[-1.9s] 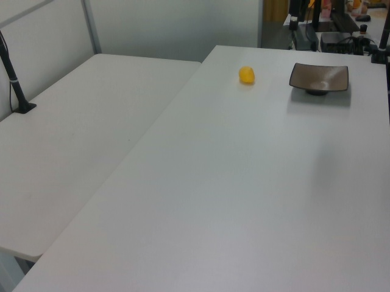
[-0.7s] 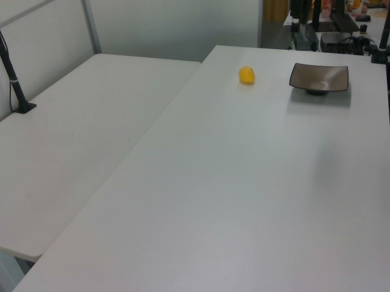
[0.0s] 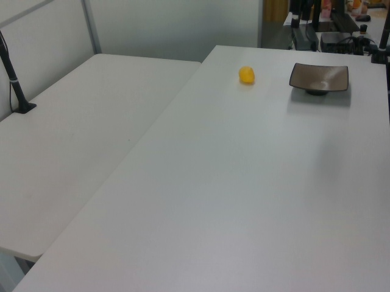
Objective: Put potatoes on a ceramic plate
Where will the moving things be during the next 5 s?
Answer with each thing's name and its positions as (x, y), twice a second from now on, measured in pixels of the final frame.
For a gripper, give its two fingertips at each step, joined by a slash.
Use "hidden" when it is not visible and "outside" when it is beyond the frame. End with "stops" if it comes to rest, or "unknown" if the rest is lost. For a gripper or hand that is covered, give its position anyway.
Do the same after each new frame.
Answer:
yellow potato: (247, 75) (247, 75) (247, 75) (247, 75) (247, 75) (247, 75) (247, 75) (247, 75) (248, 75) (249, 75) (248, 64)
gripper: (305, 21)/(295, 28) (302, 3)/(283, 7) (288, 9)/(266, 10) (274, 21)/(253, 19) (264, 37)/(244, 33) (259, 53)/(239, 49) (260, 61)/(240, 58) (260, 68)/(240, 65) (259, 73)/(240, 72) (255, 74)/(242, 74) (254, 73)/(241, 72)

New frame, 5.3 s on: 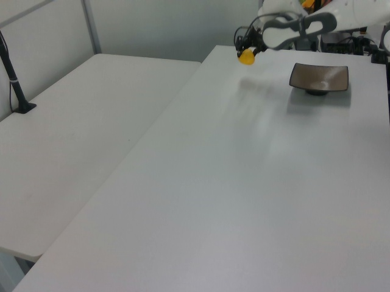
yellow potato: (247, 57) (261, 35) (283, 29) (308, 32) (320, 43) (317, 66) (320, 77) stops
gripper: (252, 58)/(239, 58) (262, 31)/(249, 31) (284, 27)/(273, 30) (309, 32)/(307, 38) (323, 39)/(322, 45) (316, 63)/(314, 70) (319, 72)/(317, 81) (310, 52)/(305, 62) (316, 13)/(308, 20) (307, 28)/(299, 35) (292, 51)/(289, 62)

